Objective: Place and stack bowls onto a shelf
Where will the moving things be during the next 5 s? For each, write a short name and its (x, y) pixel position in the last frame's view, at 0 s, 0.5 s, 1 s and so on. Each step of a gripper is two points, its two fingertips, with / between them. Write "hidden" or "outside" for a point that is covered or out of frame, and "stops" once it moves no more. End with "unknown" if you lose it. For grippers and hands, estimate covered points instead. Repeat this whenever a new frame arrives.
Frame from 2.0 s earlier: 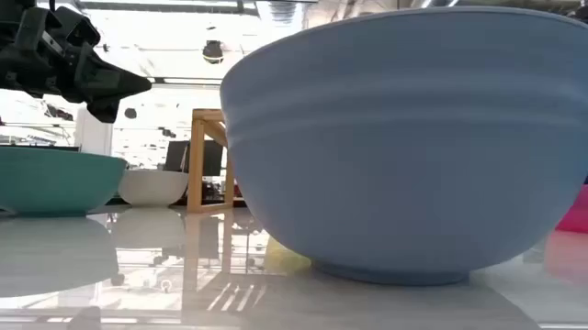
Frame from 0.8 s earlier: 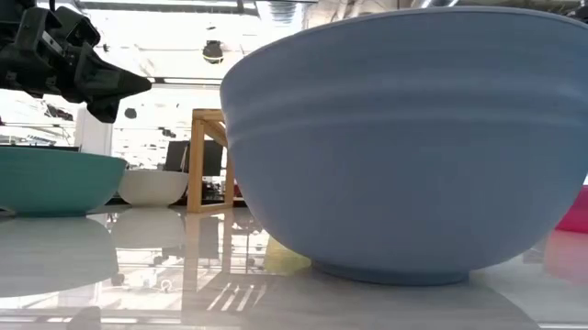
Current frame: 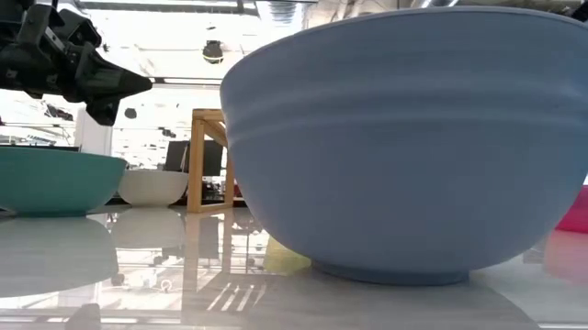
robot's left gripper: (150, 84)/(149, 84) (164, 90)/(164, 84) (188, 96)/(190, 89) (192, 98)/(198, 94) (193, 79)/(202, 75) (212, 95)/(222, 92) (246, 60)/(256, 60) (254, 71)/(260, 65) (251, 86)/(257, 81) (257, 80)/(261, 72) (268, 116)/(272, 109)
robot's right gripper: (466, 74)/(464, 76) (442, 93)/(442, 95) (471, 130)/(485, 133) (486, 188)/(506, 188) (497, 222)/(513, 220) (501, 219)/(503, 218) (502, 218)/(505, 218) (502, 214)/(504, 214) (497, 213)/(500, 213) (488, 214)/(496, 213) (483, 214)/(507, 209)

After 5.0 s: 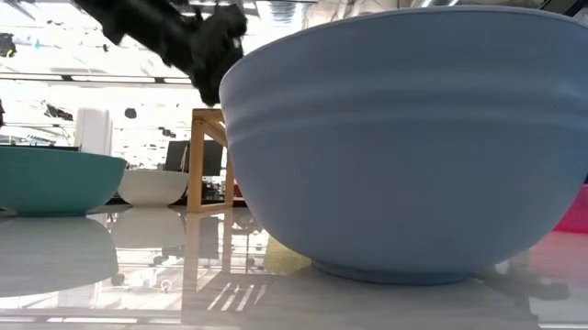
yellow plastic bowl: hidden hidden hidden hidden (257, 202) hidden (259, 84) hidden hidden hidden hidden
robot's left gripper: (268, 116)/(272, 109) (283, 156)/(291, 154) (274, 177)/(281, 177) (278, 194)/(283, 194) (279, 199)/(280, 199) (286, 109)/(286, 109) (259, 60)/(259, 60) (255, 100)/(255, 100) (257, 105)/(262, 103) (245, 70)/(250, 65) (216, 64)/(219, 57)
robot's right gripper: (483, 214)/(507, 209) (473, 202)/(498, 199) (458, 170)/(481, 172) (456, 166)/(478, 169) (454, 165)/(477, 168) (460, 165)/(484, 167) (470, 174)/(495, 175) (469, 174)/(495, 176) (477, 192)/(503, 191) (487, 211)/(502, 209) (516, 190)/(518, 190)

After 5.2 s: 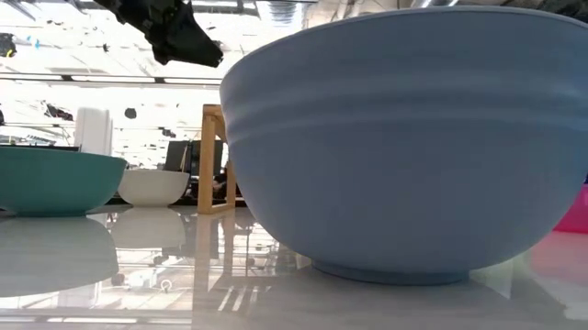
robot's left gripper: (219, 64)/(223, 57) (223, 82)/(224, 77) (228, 115)/(229, 115) (233, 104)/(235, 103) (230, 93)/(232, 92) (225, 97)/(227, 96) (233, 70)/(232, 66) (240, 51)/(239, 45) (265, 66)/(265, 61) (267, 68)/(267, 60) (265, 72)/(266, 66)
robot's right gripper: (507, 175)/(510, 174) (481, 100)/(482, 100) (373, 70)/(374, 71) (312, 72)/(313, 73) (299, 89)/(303, 91) (320, 68)/(334, 75) (384, 63)/(398, 65) (453, 96)/(466, 98) (530, 154)/(541, 155) (565, 190)/(579, 187) (546, 207)/(559, 198)

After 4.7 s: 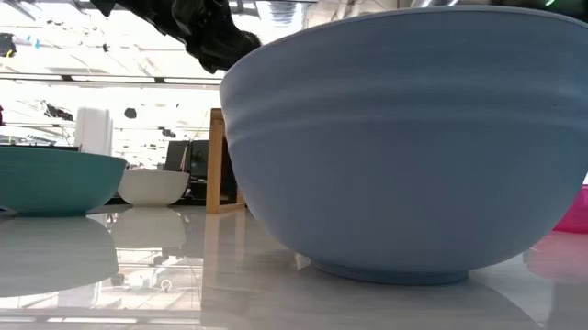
pink plastic bowl: (575, 207) (575, 207) (565, 207) hidden (327, 39) (307, 24) (296, 20) (290, 19) (283, 18) hidden hidden
robot's left gripper: (266, 70)/(266, 64) (265, 73)/(265, 67) (264, 73)/(266, 66) (286, 50)/(290, 37) (283, 15)/(290, 9) (281, 1)/outside (267, 18)/(273, 19) (268, 17)/(268, 17) (270, 18)/(270, 18) (269, 72)/(270, 72) (273, 80)/(273, 80)
robot's right gripper: (552, 196)/(570, 190) (544, 216)/(551, 208) (550, 212)/(551, 212) (423, 111)/(424, 111) (364, 70)/(365, 70) (333, 35)/(334, 35) (326, 28)/(328, 28) (313, 24)/(326, 23) (361, 28)/(380, 30) (389, 74)/(408, 74) (396, 90)/(413, 91)

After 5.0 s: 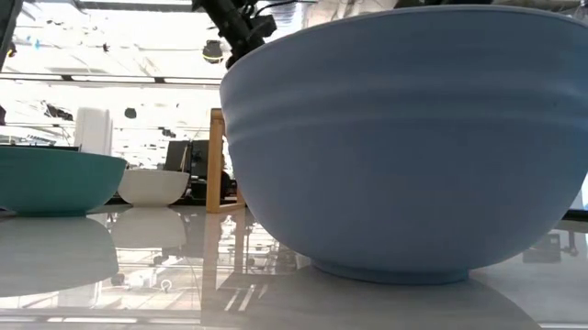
translucent cyan bowl: hidden hidden hidden hidden hidden hidden (571, 183) (375, 63) (311, 18) (285, 27) hidden
robot's left gripper: (273, 80)/(273, 80) (268, 93)/(269, 92) (266, 72)/(271, 65) (268, 33)/(268, 23) (241, 52)/(242, 45) (244, 50)/(245, 42) (242, 47)/(244, 38) (243, 33)/(246, 25) (261, 6)/outside (268, 43)/(273, 40) (235, 54)/(241, 56)
robot's right gripper: (396, 90)/(413, 91) (401, 90)/(416, 91) (444, 114)/(453, 114) outside outside outside (539, 164)/(539, 163) (378, 76)/(378, 76) (340, 45)/(341, 45) (299, 48)/(299, 48) (282, 78)/(284, 80)

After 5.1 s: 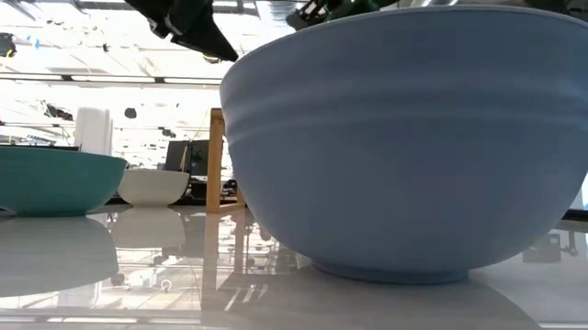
teal green bowl: (51, 180) (51, 180) (51, 180) (51, 180) (51, 180) (51, 180) (76, 180) (161, 114) (268, 72) (328, 48) (335, 52)
robot's left gripper: (231, 55)/(238, 57) (185, 51)/(192, 49) (153, 91)/(155, 88) (84, 136)/(88, 135) (79, 149)/(84, 152) (82, 168)/(85, 171) (84, 175)/(84, 176) (163, 98)/(163, 98) (260, 50)/(260, 50) (304, 24)/(304, 24) (307, 23)/(307, 23)
robot's right gripper: (281, 83)/(284, 86) (298, 61)/(308, 72) (326, 48)/(334, 66) (364, 63)/(373, 78) (369, 61)/(379, 75) (370, 62)/(380, 77) (372, 65)/(381, 79) (359, 53)/(368, 72) outside/(351, 18) (341, 32)/(351, 39) (350, 50)/(350, 50)

